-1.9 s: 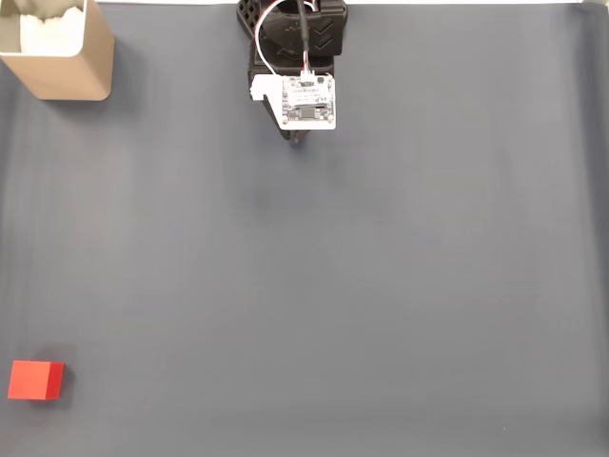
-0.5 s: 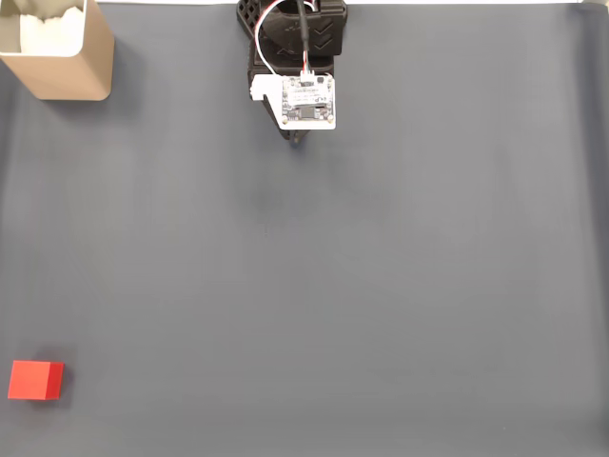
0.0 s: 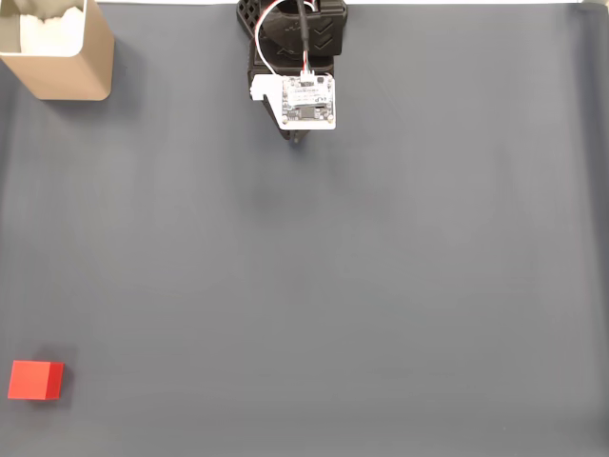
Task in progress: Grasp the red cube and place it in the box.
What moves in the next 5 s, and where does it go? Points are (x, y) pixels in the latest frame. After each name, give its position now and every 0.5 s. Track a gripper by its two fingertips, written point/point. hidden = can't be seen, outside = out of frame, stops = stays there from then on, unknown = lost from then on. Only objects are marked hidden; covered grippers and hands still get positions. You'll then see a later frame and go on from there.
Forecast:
black robot gripper: (288, 139)/(296, 142) (288, 139)/(296, 142) (288, 146)/(297, 149) (288, 157)/(297, 159) (289, 166)/(298, 168) (285, 170)/(294, 173) (249, 183)/(259, 187) (187, 192)/(195, 199) (141, 208)/(148, 217) (104, 229)/(114, 241) (93, 266)/(114, 287)

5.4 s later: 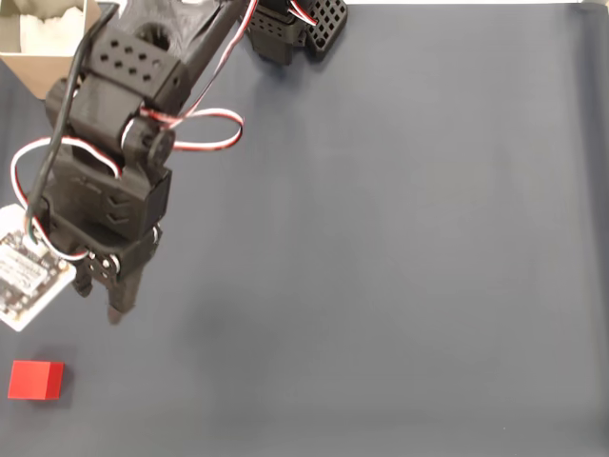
black robot gripper: (84, 295)/(114, 323) (55, 323)/(113, 368) (32, 344)/(107, 400) (14, 349)/(90, 407) (0, 341)/(69, 400) (1, 352)/(76, 409) (2, 367)/(87, 422) (1, 370)/(86, 425) (2, 368)/(83, 423) (2, 363)/(79, 419) (10, 366)/(91, 420)

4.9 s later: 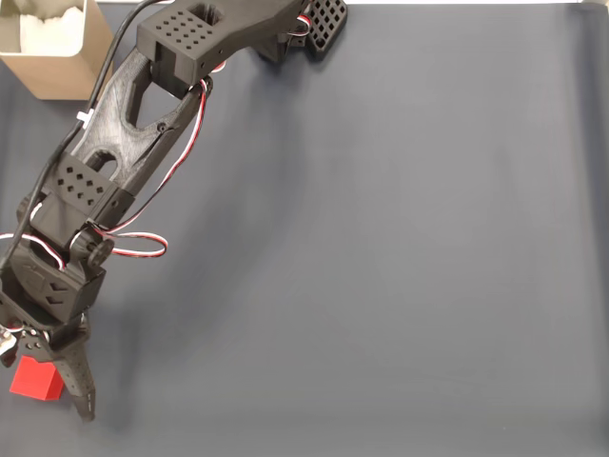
red cube: (38, 379) (41, 379) (45, 379) (48, 380) (50, 382) (50, 379) stops
black robot gripper: (8, 366)/(88, 420) (21, 368)/(102, 422) (23, 370)/(104, 423) (25, 372)/(86, 417) (27, 374)/(63, 409) (30, 374)/(72, 411) (33, 373)/(80, 413) (27, 363)/(80, 412) (15, 347)/(73, 409) (2, 330)/(66, 405) (5, 337)/(75, 405)

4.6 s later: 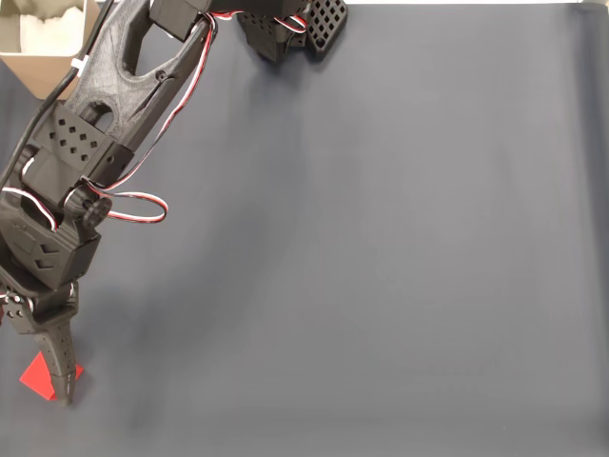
red cube: (50, 374) (50, 374) (50, 374) (50, 374) (50, 374) (50, 374) (51, 375) (53, 377) (49, 373) (35, 349) (24, 322)
black robot gripper: (0, 327)/(65, 405) (6, 340)/(77, 405) (10, 352)/(85, 409) (16, 360)/(91, 416) (25, 365)/(98, 417) (32, 362)/(93, 408) (39, 359)/(87, 394) (44, 358)/(83, 383) (41, 354)/(80, 379) (29, 330)/(68, 357) (16, 288)/(50, 319)

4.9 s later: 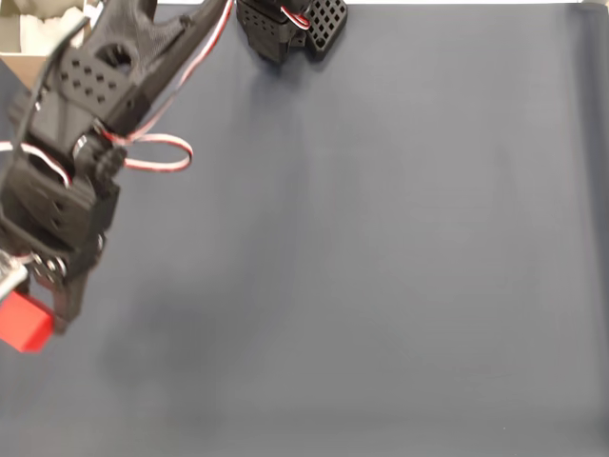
red cube: (24, 322) hidden hidden hidden (0, 2) (11, 2) (23, 3) (30, 6) (39, 13) (53, 41) (56, 42)
black robot gripper: (19, 304)/(58, 333) (5, 226)/(20, 260) outside outside (0, 0)/(2, 24) (14, 0)/(21, 19) (27, 0)/(38, 19) (34, 0)/(44, 23) (40, 0)/(51, 32) (40, 0)/(57, 63) (40, 0)/(63, 69)

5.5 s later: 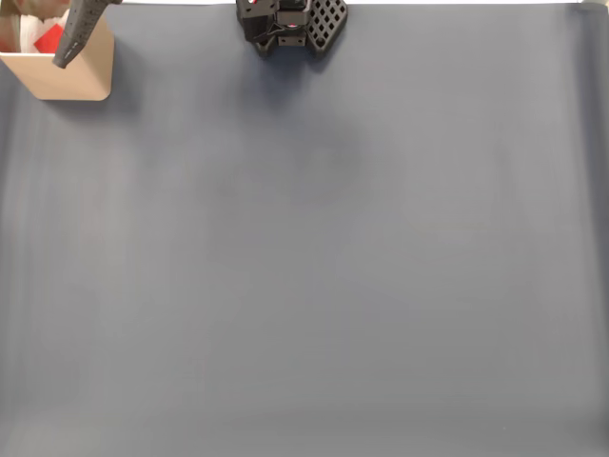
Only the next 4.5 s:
black robot gripper: (40, 0)/(57, 66) outside (19, 0)/(23, 10) (46, 145)/(51, 156) (216, 230)/(227, 235) (286, 210)/(298, 212) (294, 197)/(304, 198) (293, 171)/(303, 173) (292, 158)/(301, 160) (291, 144)/(299, 147)

